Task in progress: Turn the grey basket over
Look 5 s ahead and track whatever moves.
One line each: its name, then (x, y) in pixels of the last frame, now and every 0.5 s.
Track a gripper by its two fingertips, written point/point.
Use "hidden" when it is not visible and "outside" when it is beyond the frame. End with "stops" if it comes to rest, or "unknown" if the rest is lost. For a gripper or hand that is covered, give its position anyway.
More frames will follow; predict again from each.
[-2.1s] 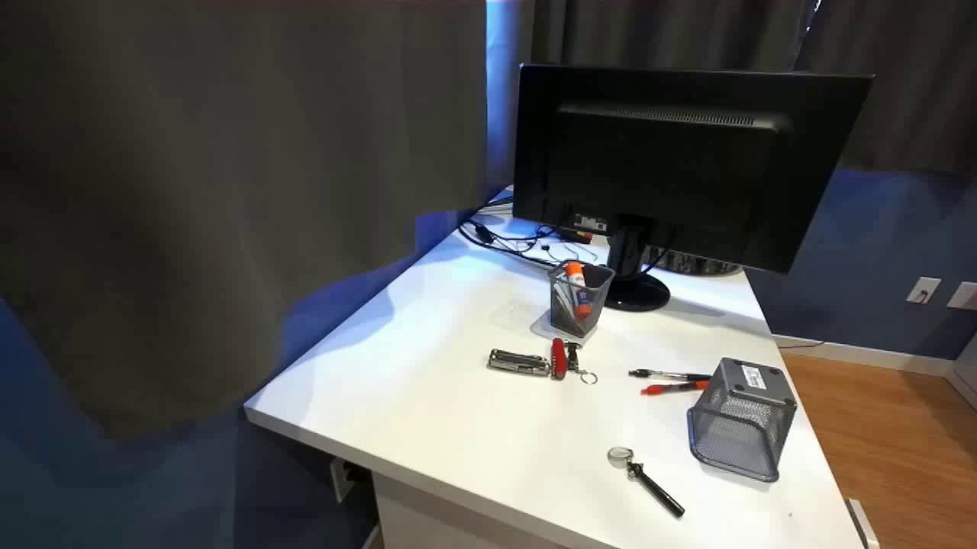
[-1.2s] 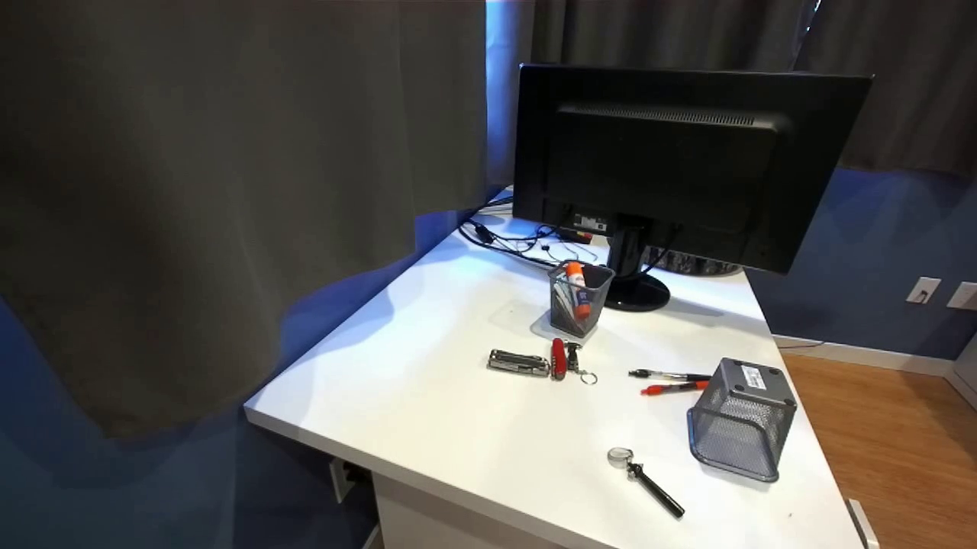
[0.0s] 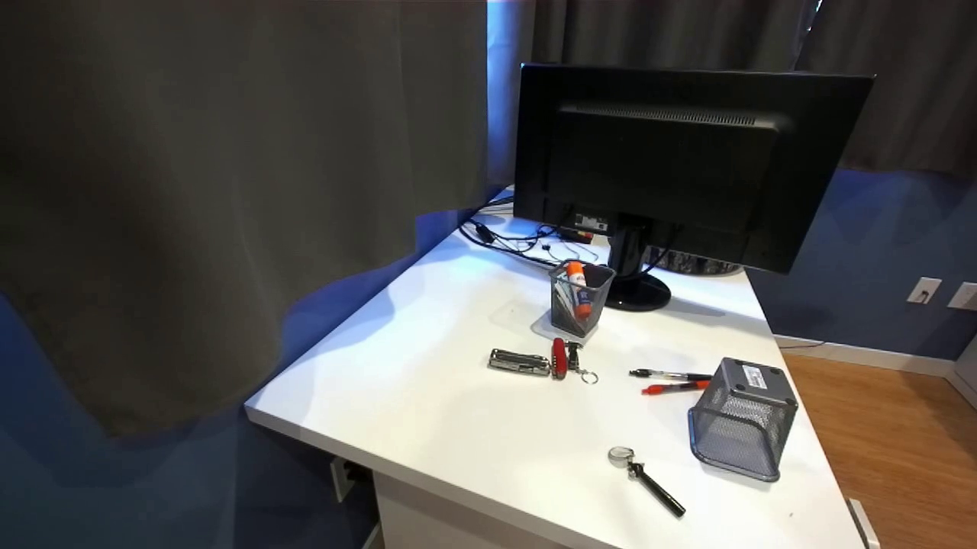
grey mesh basket: (742, 418) (742, 418) (742, 418) (742, 418) (743, 418) (744, 419) (747, 420) (747, 413) (752, 393) (755, 375) (762, 371)
gripper: outside (967, 310)/(913, 295) (893, 354)/(818, 337) (825, 362)/(755, 344) (792, 373)/(726, 355) (787, 380)/(721, 363) (780, 389)/(724, 375) (780, 383)/(725, 369) (781, 351)/(725, 337) (794, 342)/(734, 332) (802, 339)/(739, 330)

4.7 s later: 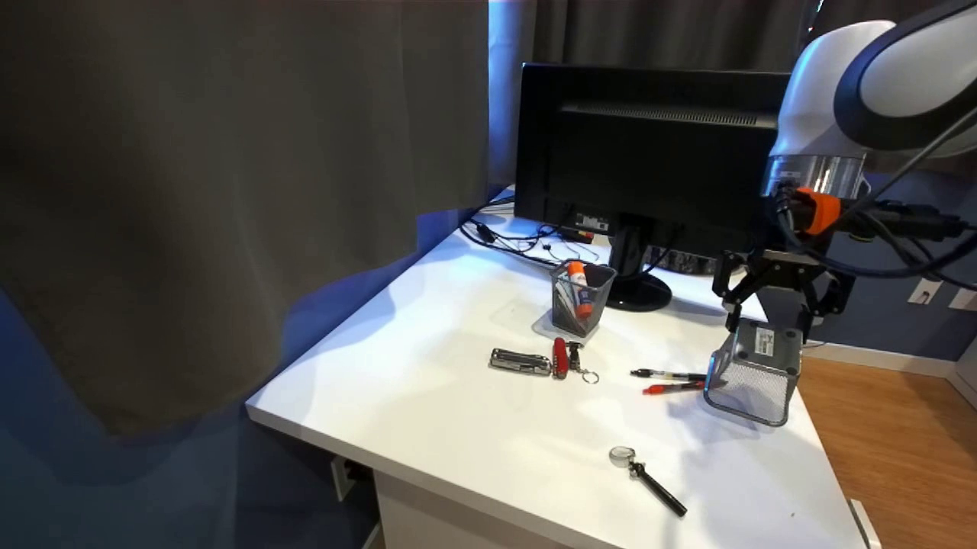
grey mesh basket: (754, 372) (768, 370) (775, 368) (778, 372) (776, 373) (774, 374) (772, 385) (769, 400) stops
gripper: (794, 341)/(733, 331) (810, 339)/(746, 331) (813, 339)/(748, 332) (813, 349)/(748, 340) (811, 355)/(745, 347) (810, 362)/(745, 354) (809, 373)/(743, 364) (811, 373)/(731, 363) (808, 350)/(731, 341) (836, 326)/(763, 315) (884, 340)/(810, 322)

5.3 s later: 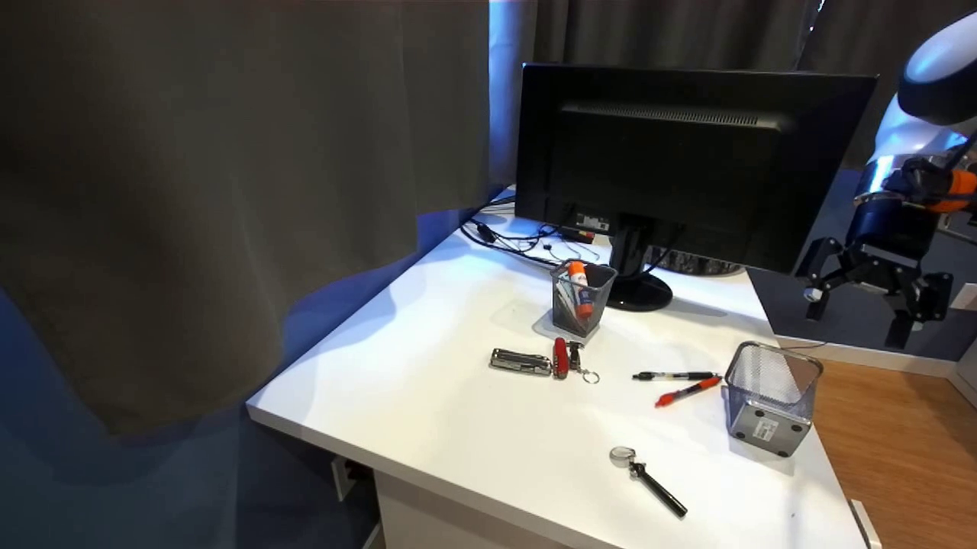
grey mesh basket: (771, 400) (771, 400) (771, 400) (771, 400) (770, 399) (767, 397) (753, 384) (754, 374) (763, 374) (768, 375) (775, 380)
gripper: (891, 349)/(816, 324) (891, 375)/(813, 345) (877, 376)/(801, 341) (864, 389)/(790, 352) (842, 396)/(788, 368) (815, 388)/(800, 380) (799, 375)/(793, 372) (802, 360)/(795, 356) (810, 354)/(804, 352) (815, 352)/(809, 350) (823, 360)/(807, 354)

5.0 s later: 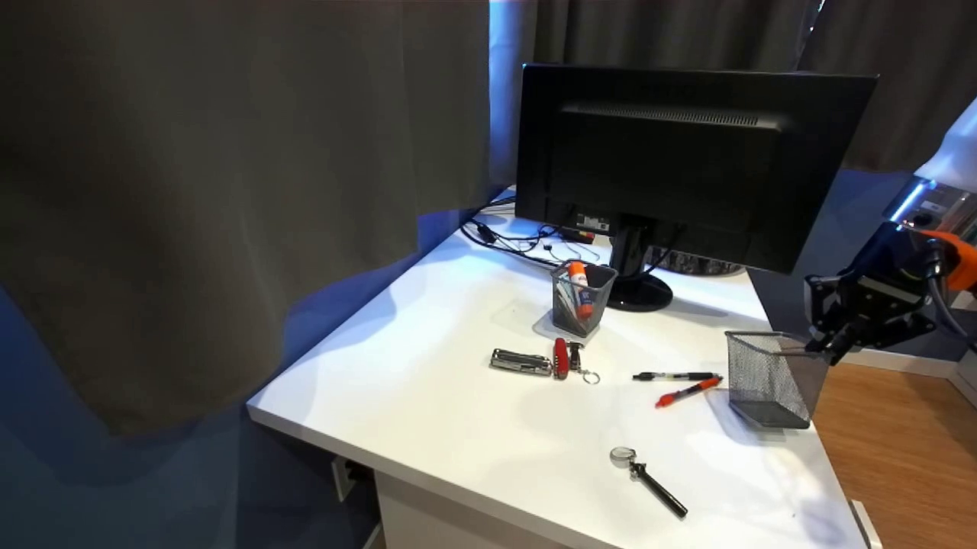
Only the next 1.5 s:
gripper: (823, 360)/(807, 354) (844, 358)/(791, 339) (885, 345)/(811, 328) (939, 294)/(875, 293)

